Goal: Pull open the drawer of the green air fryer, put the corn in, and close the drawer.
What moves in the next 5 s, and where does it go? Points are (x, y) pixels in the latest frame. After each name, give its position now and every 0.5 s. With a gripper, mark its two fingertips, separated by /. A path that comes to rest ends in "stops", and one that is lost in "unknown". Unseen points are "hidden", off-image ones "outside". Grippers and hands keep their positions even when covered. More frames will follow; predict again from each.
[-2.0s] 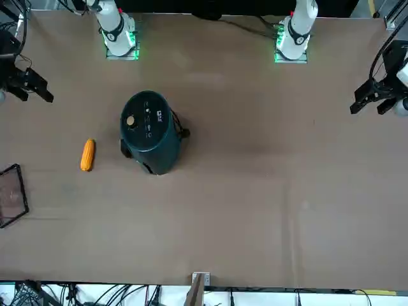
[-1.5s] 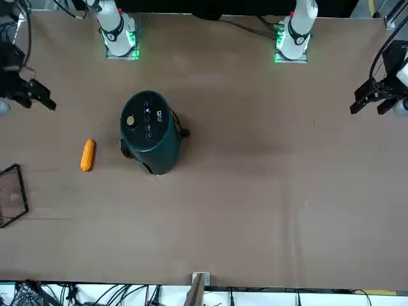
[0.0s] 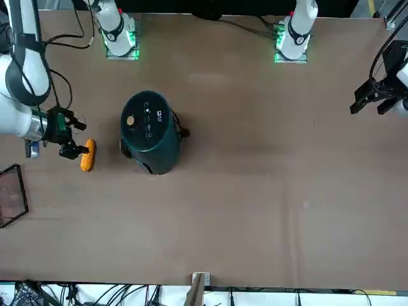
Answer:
green air fryer drawer: (145, 147) (145, 147) (145, 147) (145, 147) (145, 147) (145, 147) (144, 147) (139, 148) (131, 149) stops
left gripper: (86, 127)/(89, 150) (100, 128)/(102, 151) (111, 129)/(113, 152) (116, 131)/(117, 153) (120, 132)/(121, 153) (124, 138)/(126, 154) (126, 142)/(127, 154) (119, 142)/(121, 154) (110, 143)/(112, 155) (109, 144)/(111, 156) (108, 145)/(109, 157)

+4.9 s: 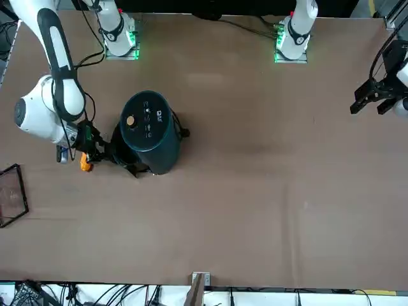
left gripper: (109, 145)/(110, 157) (105, 145)/(106, 159) (102, 143)/(103, 161) (94, 141)/(98, 162) (78, 142)/(85, 156) (76, 149)/(82, 152) (81, 149)/(84, 152) (87, 150)/(90, 153) (91, 151)/(95, 154) (93, 154)/(96, 156) (89, 152)/(92, 154)

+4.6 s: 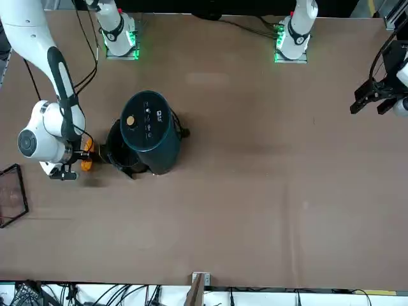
yellow corn cob: (87, 155) (82, 151) (82, 147) (99, 145) (114, 146) (125, 150) (130, 154) stops
left gripper: (93, 154)/(96, 156) (88, 151)/(91, 153) (88, 147)/(91, 149) (105, 143)/(107, 145) (115, 141)/(117, 144) (120, 140)/(122, 144) (111, 141)/(114, 144) (87, 141)/(94, 145) (73, 139)/(83, 151) (81, 142)/(87, 161) (90, 143)/(94, 163)

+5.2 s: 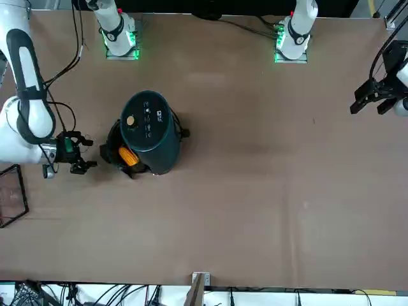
green air fryer drawer: (126, 150) (126, 150) (126, 150) (126, 151) (126, 151) (128, 151) (131, 151) (134, 151) (137, 150) stops
left gripper: (93, 143)/(97, 164) (98, 143)/(101, 164) (102, 145)/(106, 166) (105, 147)/(107, 164) (106, 149)/(107, 161) (108, 149)/(109, 160) (111, 149)/(111, 160) (114, 148)/(115, 159) (117, 146)/(118, 158) stops

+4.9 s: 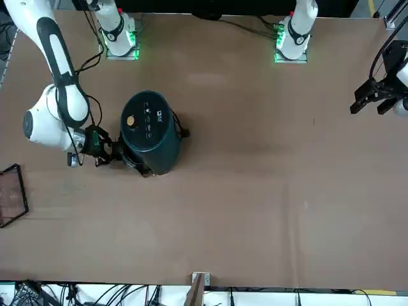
left gripper: (119, 145)/(120, 157) (121, 145)/(121, 156) (124, 145)/(124, 156) (126, 145)/(127, 156) (127, 145)/(128, 156) (129, 145)/(129, 156) (128, 141)/(129, 160) (122, 136)/(124, 157) (106, 127)/(111, 149) (85, 125)/(91, 141) (61, 126)/(68, 135)

